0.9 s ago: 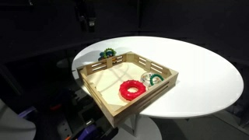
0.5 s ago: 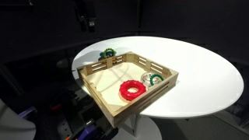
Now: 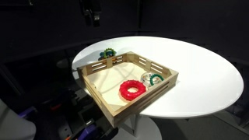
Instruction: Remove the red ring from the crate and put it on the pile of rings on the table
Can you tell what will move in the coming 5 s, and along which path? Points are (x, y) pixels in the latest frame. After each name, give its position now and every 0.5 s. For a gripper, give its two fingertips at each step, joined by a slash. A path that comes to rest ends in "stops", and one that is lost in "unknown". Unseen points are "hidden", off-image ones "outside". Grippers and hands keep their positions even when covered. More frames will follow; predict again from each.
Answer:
red spiky ring: (132, 90) (132, 90) (132, 90) (132, 90) (132, 90) (132, 90) (132, 90) (132, 90) (132, 90) (131, 82) (128, 64)
black robot gripper: (88, 25)/(97, 26) (102, 15)/(110, 16) (112, 25)/(120, 29) (118, 36)/(126, 42) (121, 47)/(131, 56) (124, 58)/(136, 69) (126, 68)/(136, 80) (128, 72)/(137, 85) (128, 81)/(133, 89) (127, 76)/(130, 80) (125, 60)/(127, 63)

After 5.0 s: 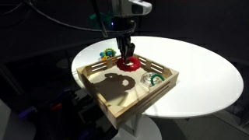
red spiky ring: (128, 64) (128, 46) (124, 40) (124, 40) (121, 40) (114, 42) (112, 47) stops
black robot gripper: (125, 60)/(127, 63) (124, 43)/(126, 45) (120, 37)/(122, 40) (120, 38)/(122, 40) (117, 38)/(119, 40) (110, 39)/(112, 41) (108, 43)/(111, 45) (105, 42)/(113, 45) (106, 36)/(117, 38) (108, 25)/(121, 27) (106, 12)/(119, 14)

